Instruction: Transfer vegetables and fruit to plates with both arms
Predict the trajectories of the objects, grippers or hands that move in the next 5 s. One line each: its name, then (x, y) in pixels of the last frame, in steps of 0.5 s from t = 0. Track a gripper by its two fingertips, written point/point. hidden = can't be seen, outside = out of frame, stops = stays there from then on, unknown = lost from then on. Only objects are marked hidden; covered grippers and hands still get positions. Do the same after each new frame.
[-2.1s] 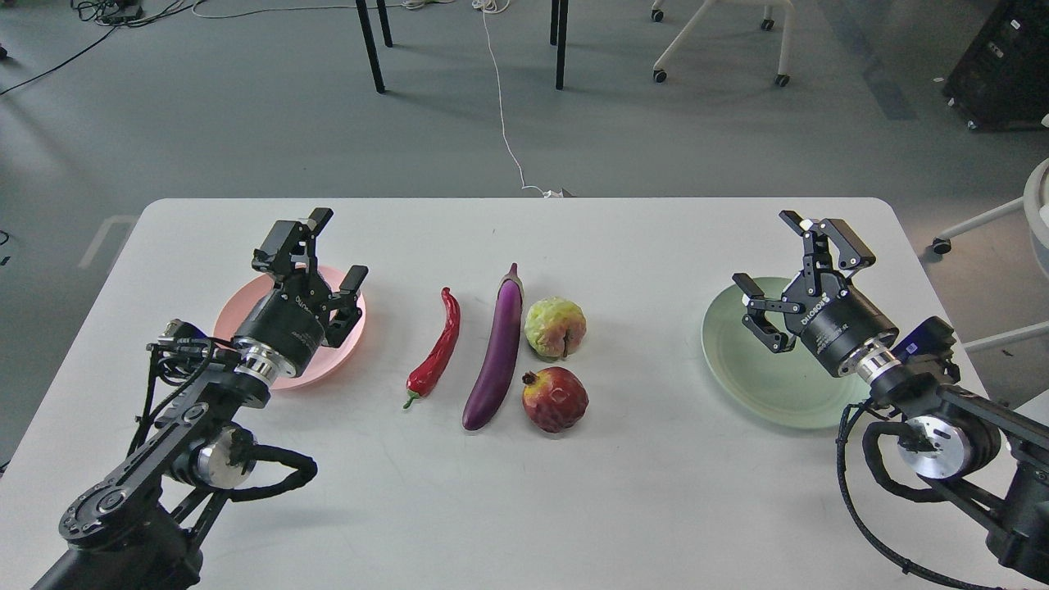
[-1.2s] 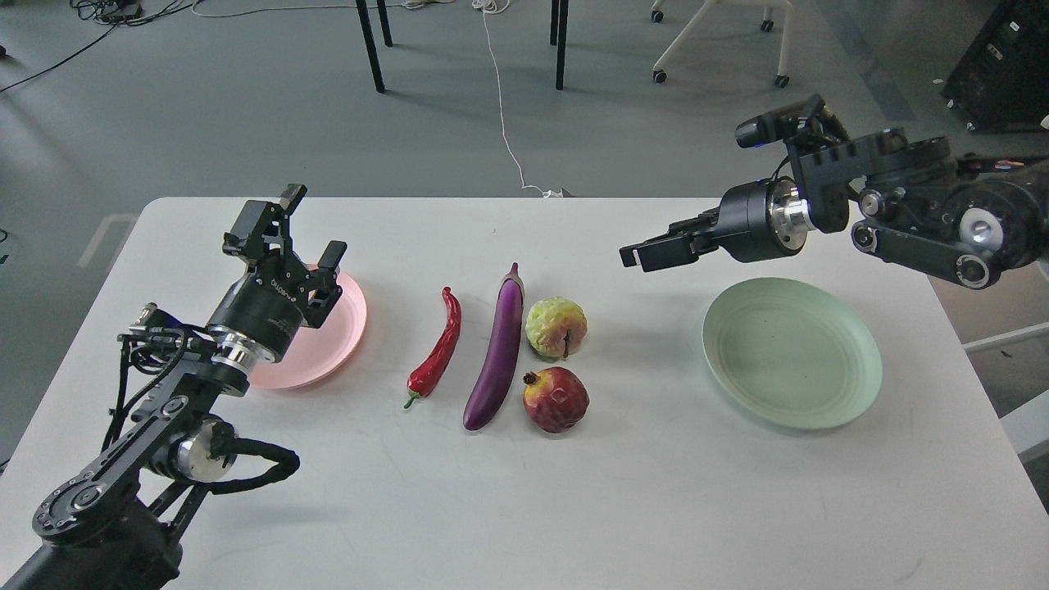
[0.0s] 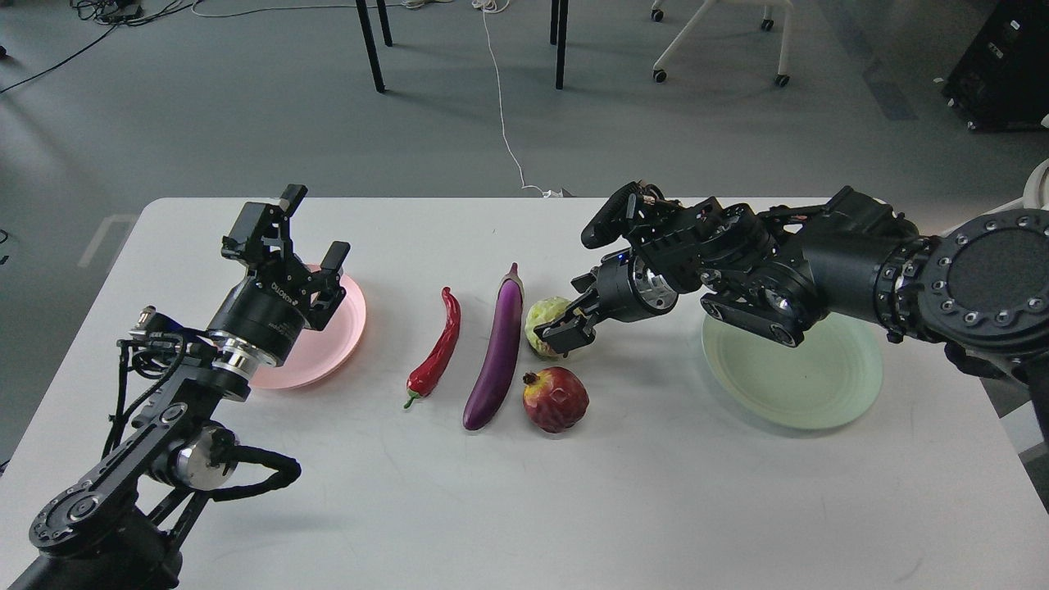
yellow-green round fruit: (556, 328) (556, 328) (549, 331) (561, 302) (679, 286) (780, 298) (788, 306) (788, 306) (788, 306) hidden hidden
red pomegranate: (556, 398) (556, 398) (556, 398) (556, 398) (556, 398) (556, 398) (556, 398) (556, 398) (556, 398) (555, 399) (601, 383)
robot's right gripper: (542, 336)/(576, 293) (538, 340)/(571, 300) (543, 339)/(564, 314) (558, 306)/(574, 284) (725, 261)/(745, 239) (774, 307)/(800, 284) (758, 309)/(799, 270) (629, 357)/(659, 309) (573, 407)/(598, 355) (540, 414)/(561, 368) (551, 398)/(562, 373)

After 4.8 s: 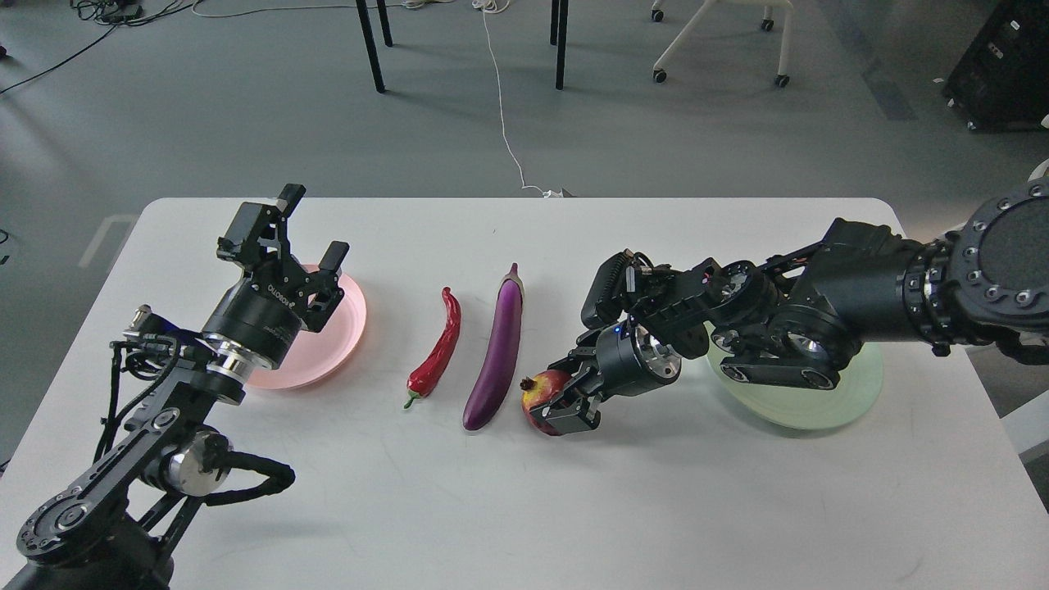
red pomegranate: (554, 402) (703, 343) (796, 331) (805, 364) stops
purple eggplant: (498, 351) (498, 351) (498, 351) (498, 351) (498, 351) (498, 351) (498, 351) (498, 351) (498, 351) (498, 347) (519, 336)
robot's left gripper: (304, 190)/(348, 243) (302, 188)/(347, 241) (307, 189)/(352, 242) (309, 188)/(355, 242) (315, 192)/(359, 246) (390, 224)/(402, 270) (525, 314)/(481, 280) (530, 349)/(481, 319) (513, 367)/(463, 339) (510, 376)/(497, 368) (516, 362)/(512, 360)
robot's right gripper: (540, 412)/(552, 387) (651, 323)/(664, 298) (793, 341)/(811, 314) (785, 371)/(819, 326) (699, 164)/(739, 174) (784, 135)/(757, 196) (795, 157)/(768, 216) (810, 159)/(783, 218) stops

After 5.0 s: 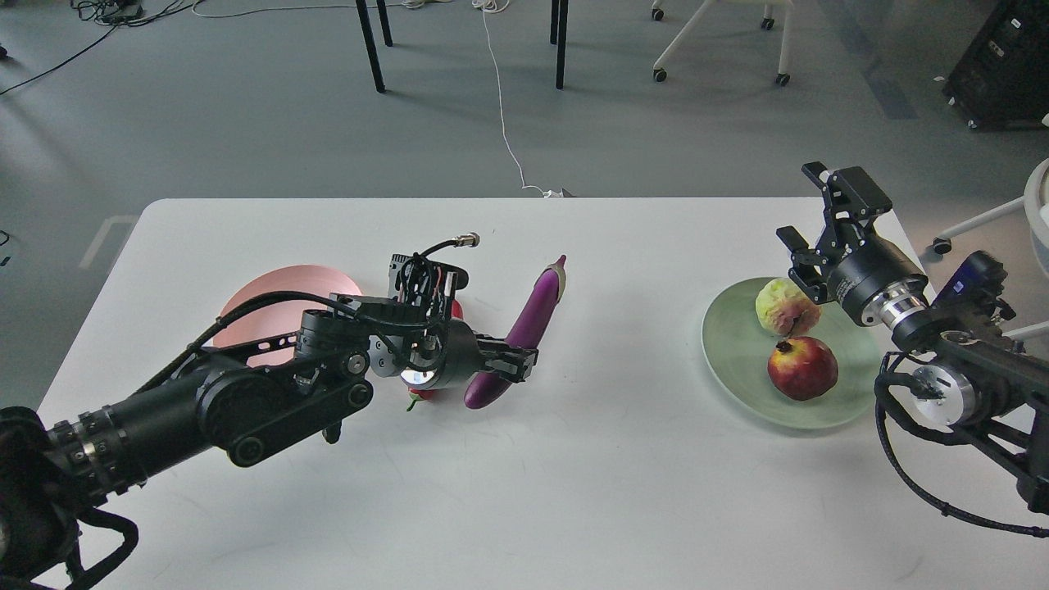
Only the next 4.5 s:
purple eggplant: (521, 336) (386, 316) (293, 311) (312, 318) (301, 317) stops
red chili pepper: (441, 351) (443, 351) (444, 351) (444, 351) (444, 351) (445, 350) (449, 347) (390, 317) (314, 323) (328, 333)
robot's left gripper: (519, 361)/(514, 360) (408, 304)/(401, 303) (311, 332)/(278, 331) (333, 305)/(278, 300) (502, 311)/(453, 289) (473, 355)/(432, 333) (454, 353)/(451, 351) (428, 329)/(425, 327) (344, 328)/(296, 310) (360, 251)/(308, 250)

